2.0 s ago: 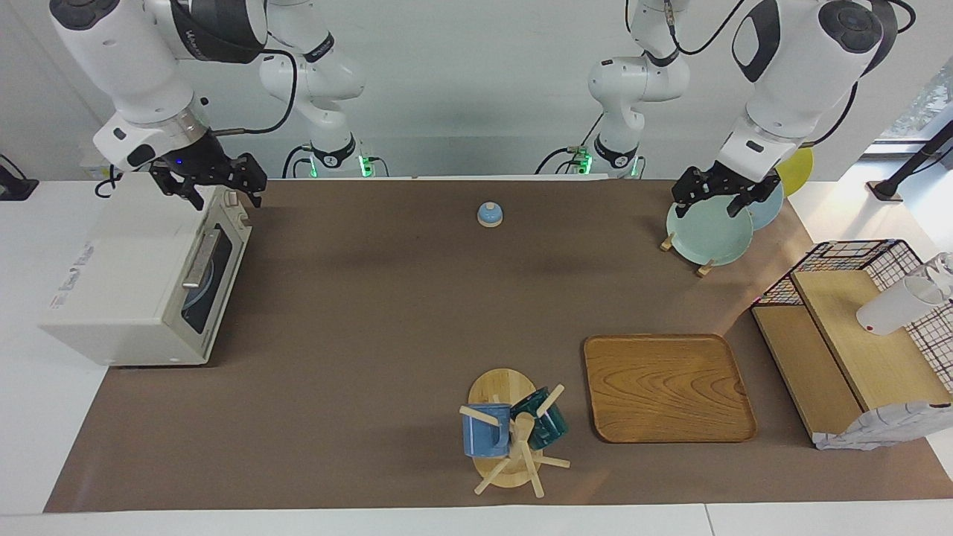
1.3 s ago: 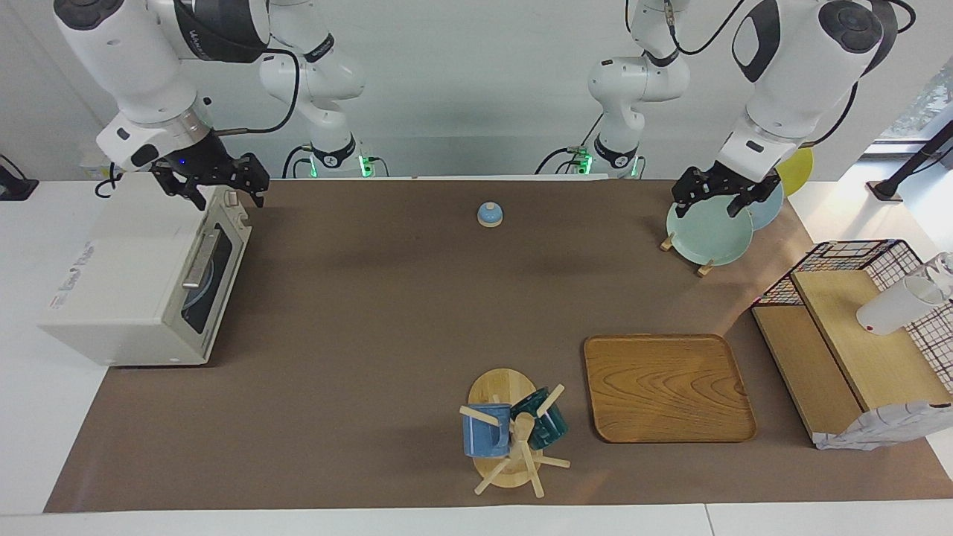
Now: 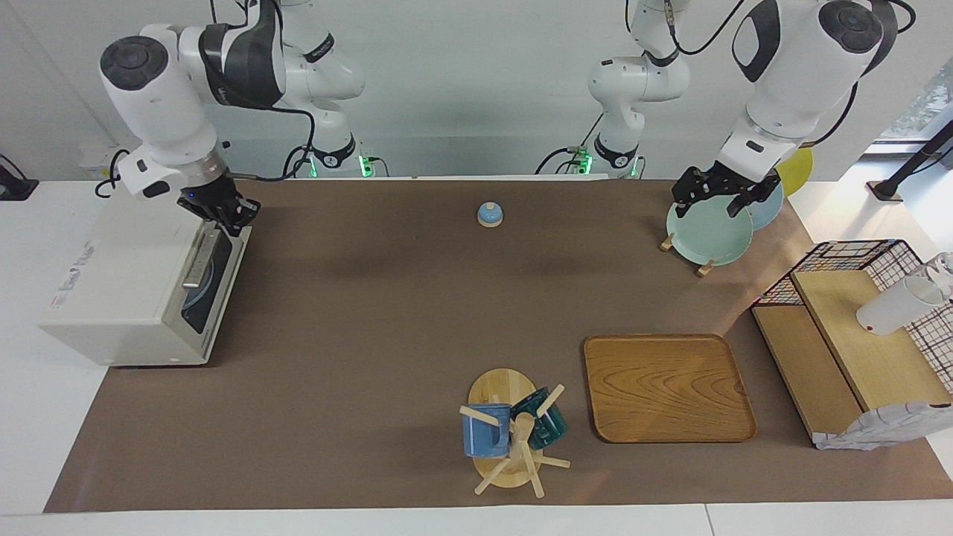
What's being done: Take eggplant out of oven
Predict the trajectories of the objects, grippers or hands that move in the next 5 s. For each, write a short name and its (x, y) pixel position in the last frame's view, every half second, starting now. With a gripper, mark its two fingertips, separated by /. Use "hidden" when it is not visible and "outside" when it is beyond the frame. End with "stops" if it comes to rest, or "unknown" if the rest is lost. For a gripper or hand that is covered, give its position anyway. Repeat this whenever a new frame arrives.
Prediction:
toaster oven door: (210, 280) (210, 280) (210, 280) (213, 280) (225, 280) (245, 288) (259, 300) stops
light blue plate: (207, 280) (207, 280) (207, 280) (207, 280) (207, 280) (208, 280) (214, 281) (214, 281) (214, 281) (215, 282) (227, 282)
robot's right gripper: (234, 235)/(234, 235) (220, 255)/(221, 255) (201, 251)/(201, 251) (202, 252)/(203, 252) (240, 261)/(241, 261) (300, 299)/(300, 299) (321, 303)/(321, 303) (278, 275)/(303, 277) (240, 280)/(268, 280) (252, 281)/(261, 280) (302, 273)/(303, 273)

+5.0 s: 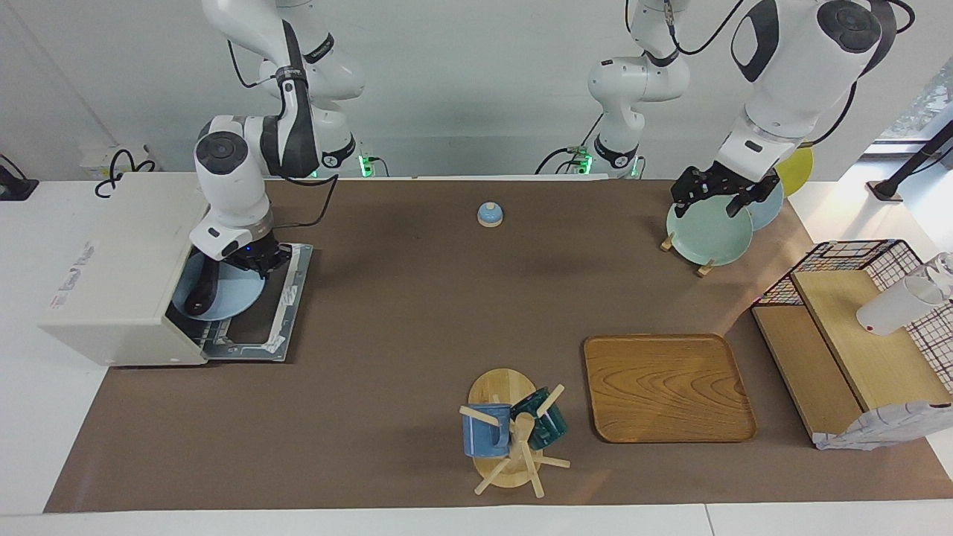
toaster oven door: (259, 301) (259, 301) (259, 301) (259, 301) (259, 301) (259, 301) (259, 301) (259, 301) (258, 299) (246, 292) (219, 279)
light blue plate: (219, 283) (398, 272) (457, 285) (488, 295) stops
dark purple eggplant: (203, 283) (382, 273) (441, 284) (479, 293) (487, 295) (487, 295) (487, 295) (489, 297) (491, 298) (511, 303) (568, 318)
robot's left gripper: (682, 213)/(730, 212) (683, 214)/(730, 212) (691, 216)/(738, 213) (695, 218)/(743, 215) (693, 223)/(741, 220) (605, 245)/(652, 247) (496, 280)/(537, 283) (470, 289)/(507, 294) (472, 293)/(502, 297) (493, 302)/(505, 303) (559, 314)/(573, 314)
robot's right gripper: (296, 273)/(297, 273) (444, 261)/(444, 261) (521, 282)/(522, 282) (526, 287)/(538, 286) (441, 286)/(446, 286) (343, 296)/(343, 296) (317, 299)/(318, 299) (307, 299)/(309, 299) (303, 299)/(304, 299) (281, 281)/(283, 281) (228, 256)/(232, 257)

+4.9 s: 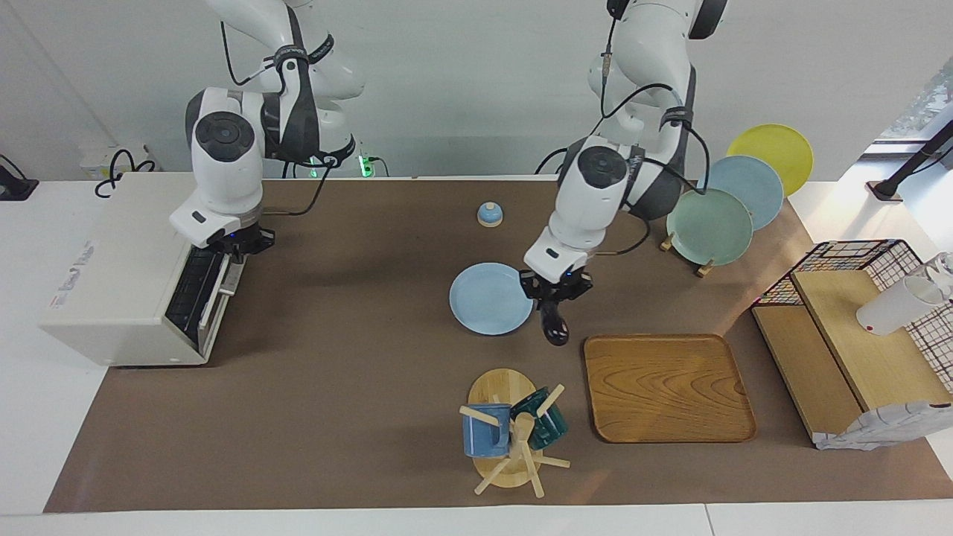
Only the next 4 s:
dark purple eggplant: (551, 313) (645, 344) (660, 370) stops
robot's left gripper: (539, 309)/(552, 309) (634, 336)/(647, 336) (646, 361)/(658, 361) (649, 363)/(661, 363) (647, 360)/(688, 361) (695, 308)/(742, 307) (705, 216)/(753, 215) (687, 207)/(735, 206) (691, 204)/(740, 202)
robot's right gripper: (236, 260)/(240, 260) (210, 240)/(216, 241) (217, 206)/(237, 206) (212, 203)/(261, 201) (211, 210)/(264, 207) (208, 209)/(262, 206) stops

